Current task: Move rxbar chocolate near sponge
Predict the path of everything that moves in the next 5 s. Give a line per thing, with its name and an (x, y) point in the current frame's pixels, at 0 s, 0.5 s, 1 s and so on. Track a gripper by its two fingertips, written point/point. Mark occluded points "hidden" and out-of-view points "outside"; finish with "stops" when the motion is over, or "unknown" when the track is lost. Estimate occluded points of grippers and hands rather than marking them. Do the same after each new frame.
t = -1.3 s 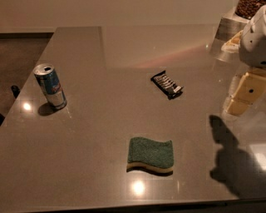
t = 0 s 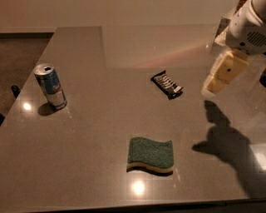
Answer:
black chocolate bar: (167, 85) (167, 85) (167, 85) (167, 85) (167, 85) (167, 85) (166, 85) (165, 83) (166, 87) (165, 95) (168, 106)
robot gripper: (206, 95)/(215, 41) (187, 87)/(207, 47) (173, 87)/(196, 56) (166, 91)/(187, 65) (165, 96)/(184, 72) (164, 97)/(182, 76) (164, 96)/(178, 78) (165, 92)/(174, 81) (168, 96)/(172, 88) (170, 104)/(173, 95) (175, 114)/(177, 104)

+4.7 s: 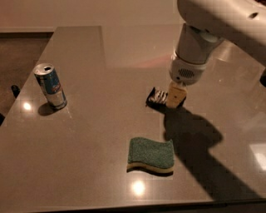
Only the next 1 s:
black chocolate bar: (165, 98) (169, 108) (170, 116)
robot gripper: (170, 106)/(173, 97) (176, 116)/(177, 105) (180, 124)/(180, 109)

